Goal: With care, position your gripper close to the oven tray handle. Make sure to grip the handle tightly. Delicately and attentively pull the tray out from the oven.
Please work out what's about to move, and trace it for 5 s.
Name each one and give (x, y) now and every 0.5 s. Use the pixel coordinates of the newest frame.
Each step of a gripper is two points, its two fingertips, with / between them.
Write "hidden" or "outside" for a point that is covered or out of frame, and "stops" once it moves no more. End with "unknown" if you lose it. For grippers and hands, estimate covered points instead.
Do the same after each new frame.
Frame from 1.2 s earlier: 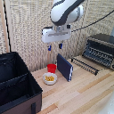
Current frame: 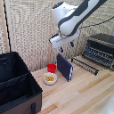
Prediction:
gripper: (71, 46)/(63, 51) (78, 45)/(69, 50) (83, 45)/(75, 52) (88, 45)/(81, 52) (94, 43)/(88, 51) (96, 45)/(91, 52) (96, 46)/(92, 54) (98, 47)/(95, 55) (99, 49)/(96, 57) (99, 50)/(97, 55) (99, 51)/(98, 52)

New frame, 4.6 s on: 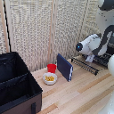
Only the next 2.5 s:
dark metal oven tray: (107, 50) (107, 50) (107, 50) (106, 50) (103, 50) (99, 52)
gripper: (99, 50)/(97, 55) (99, 51)/(98, 52) (99, 51)/(98, 52) (97, 52)/(96, 52) (92, 53)/(92, 54) (87, 54)/(87, 55)

